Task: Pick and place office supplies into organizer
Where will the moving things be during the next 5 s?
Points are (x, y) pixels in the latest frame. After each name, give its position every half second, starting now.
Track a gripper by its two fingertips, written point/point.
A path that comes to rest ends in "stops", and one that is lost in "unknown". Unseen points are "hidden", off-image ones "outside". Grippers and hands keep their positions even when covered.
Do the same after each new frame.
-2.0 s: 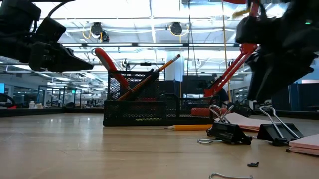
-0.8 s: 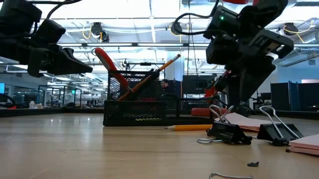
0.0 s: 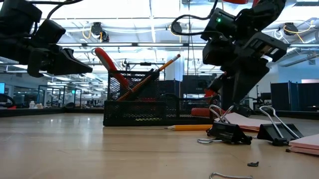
pink sticky note pad: (244, 122) (244, 122) (244, 122) (235, 117) (214, 81) (193, 67) (190, 91) (186, 102) (188, 104) (188, 104) (187, 101)
robot's right gripper: (230, 106)/(220, 113) (237, 123)/(227, 130) (241, 123)/(234, 129) (229, 120)/(228, 120) (209, 55)/(209, 55) (206, 72)/(206, 72) (198, 85)/(198, 85) (194, 98)/(194, 98) (195, 98)/(195, 98) (195, 97)/(193, 98) (193, 96)/(190, 99)

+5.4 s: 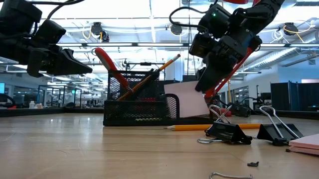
pink sticky note pad: (186, 99) (186, 110) (189, 115) (191, 117) (191, 118) (191, 118) (191, 118) (193, 118) (200, 118) (204, 118) (204, 118)
black mesh desk organizer: (156, 102) (156, 102) (165, 102) (169, 102) (169, 102) (169, 102) (169, 102) (171, 102) (179, 102) (182, 102) (182, 102)
yellow pencil: (142, 83) (142, 83) (151, 83) (155, 83) (155, 83) (155, 83) (155, 83) (155, 82) (158, 78) (162, 71) (160, 80)
red-handled scissors: (119, 77) (119, 77) (127, 78) (131, 78) (131, 78) (131, 78) (131, 78) (132, 78) (135, 76) stops
robot's right gripper: (193, 93)/(189, 98) (190, 108)/(186, 111) (191, 110)/(188, 111) (186, 103)/(183, 102) (184, 73)/(182, 76) (181, 67)/(179, 70) (179, 66)/(178, 67) (178, 66)/(178, 66) (181, 57)/(181, 57) (185, 47)/(185, 48) (182, 58)/(181, 59)

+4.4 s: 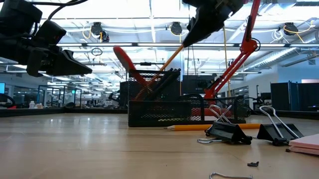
pink sticky note pad: (203, 118) (206, 118) (198, 118) stops
black mesh desk organizer: (182, 102) (183, 102) (176, 102) (172, 102) stops
yellow pencil: (162, 69) (161, 80) (154, 83) stops
red-handled scissors: (137, 76) (138, 76) (132, 76) stops
robot's left gripper: (92, 72)/(92, 72) (93, 69)/(93, 69) (93, 69)/(93, 70) (93, 69)/(93, 70) (93, 69)/(93, 70) (93, 69)/(93, 70) (93, 71)/(92, 71) (95, 64)/(94, 64) (95, 63)/(95, 63) (97, 56)/(97, 55) outside
robot's right gripper: (184, 46)/(184, 47) (185, 58)/(184, 58) (172, 65)/(171, 65) (171, 60)/(169, 62) (175, 33)/(171, 40) outside outside (220, 13)/(220, 13) (223, 16)/(223, 16) (223, 20)/(223, 20) (224, 14)/(224, 14)

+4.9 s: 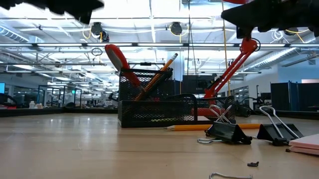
pink sticky note pad: (194, 118) (201, 119) (208, 119) (214, 119) (212, 118) (203, 118) stops
black mesh desk organizer: (172, 102) (175, 102) (178, 102) (181, 102) stops
yellow pencil: (151, 84) (156, 84) (161, 84) (166, 84) (167, 85) (166, 85) (166, 85) (166, 85) (166, 85) hidden hidden
red-handled scissors: (129, 76) (139, 76) (148, 76) (158, 77) (159, 78) stops
robot's left gripper: (105, 7)/(103, 6) (135, 0)/outside (127, 93)/(125, 94) (139, 77)/(138, 77) (150, 112)/(149, 113) (138, 108)/(137, 110) outside outside outside (210, 37)/(211, 33) (214, 61)/(221, 49)
robot's right gripper: (221, 17)/(221, 17) (244, 16)/(244, 16) (240, 16)/(240, 16) (238, 17)/(238, 17) (238, 18)/(238, 18) (238, 19)/(238, 19) (238, 19)/(238, 19) (238, 19)/(238, 19) (238, 18)/(238, 18) (238, 14)/(238, 14) (238, 20)/(238, 20)

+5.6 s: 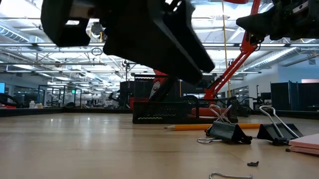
black binder clip: (228, 129) (228, 129) (228, 129) (229, 129) (234, 122) (185, 84) (152, 66) (157, 85) (156, 96) (154, 110) (154, 113)
robot's left gripper: (212, 67)/(200, 77) (239, 60)/(227, 72) (232, 95)/(214, 119) (227, 103)/(219, 114) (225, 105)/(224, 106) (177, 20)/(176, 20) (150, 59)/(150, 60) (155, 73)/(155, 73) (150, 88)/(150, 88) (153, 95)/(153, 98) (157, 87)/(157, 93)

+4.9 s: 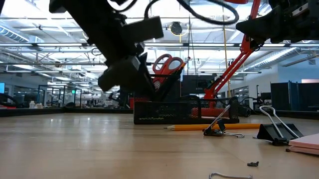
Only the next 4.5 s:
black binder clip: (217, 127) (217, 127) (217, 127) (217, 127) (217, 127) (217, 127) (217, 127) (217, 126) (226, 125) (239, 125)
robot's left gripper: (155, 91)/(155, 97) (207, 44)/(205, 38) (209, 69)/(211, 68) (224, 71)/(231, 69) (224, 89)/(233, 91) (223, 91)/(241, 92) (219, 108)/(240, 114) (220, 117)/(238, 124) (226, 121)/(232, 123) (235, 117)/(236, 117)
robot's right gripper: (237, 28)/(237, 28) (237, 28)/(237, 28) (237, 27)/(236, 27) (237, 22)/(236, 22) (237, 21)/(237, 21) (237, 23)/(236, 23) (237, 23)/(236, 23) (237, 23)/(236, 23) stops

